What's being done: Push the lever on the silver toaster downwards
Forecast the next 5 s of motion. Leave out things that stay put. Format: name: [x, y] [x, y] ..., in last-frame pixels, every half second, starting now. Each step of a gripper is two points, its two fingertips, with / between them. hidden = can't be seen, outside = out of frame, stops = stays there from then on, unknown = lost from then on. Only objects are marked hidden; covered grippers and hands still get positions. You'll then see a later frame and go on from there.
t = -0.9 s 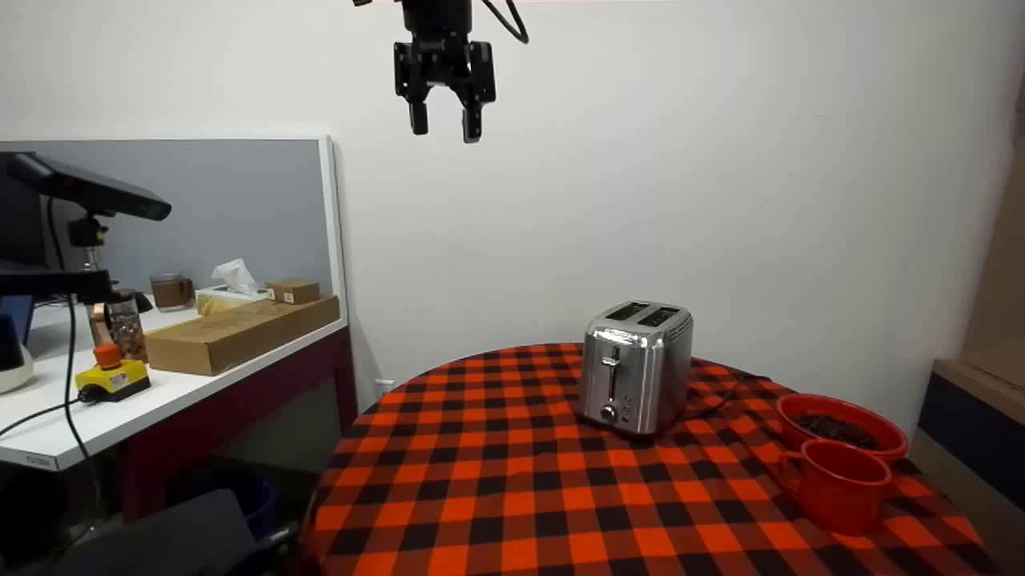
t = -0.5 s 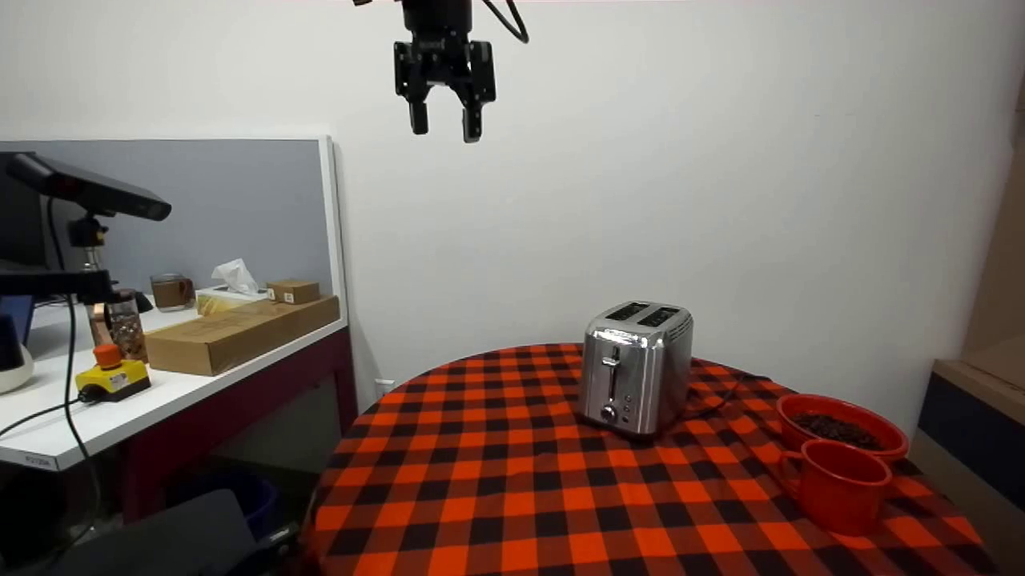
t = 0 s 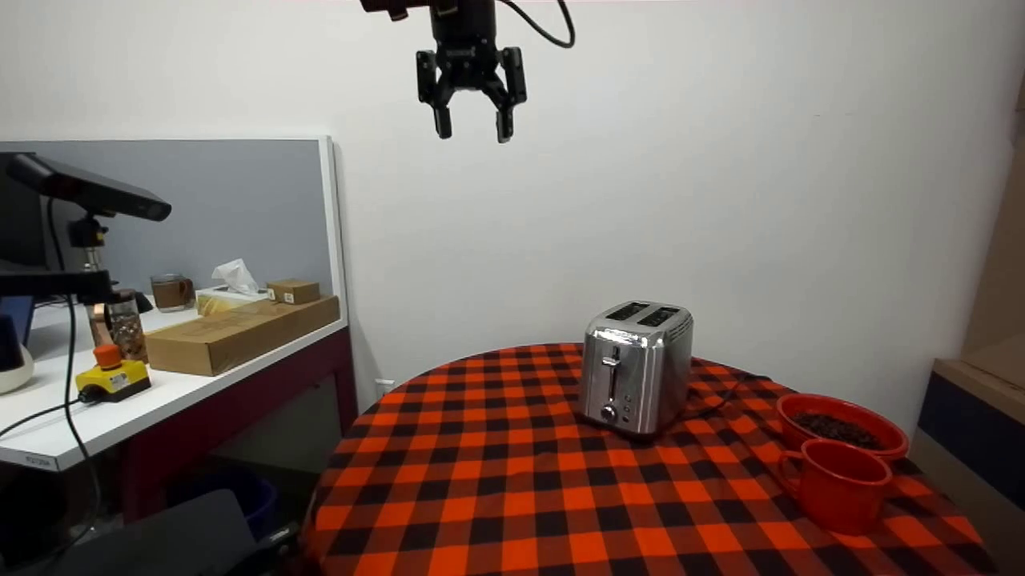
toaster lever: [610, 362] [610, 362] [610, 362] [610, 362] [610, 362] [609, 366] [609, 372] [609, 386] stops
gripper: [504, 144]/[450, 140] [576, 201]/[523, 198] [598, 255]/[557, 251] [600, 300]/[589, 298] [606, 334]/[606, 334] [615, 350]/[615, 350] [612, 367]/[611, 367] [610, 378]/[609, 378] [607, 390]/[606, 390] [599, 388]/[594, 387] [570, 361]/[539, 347]

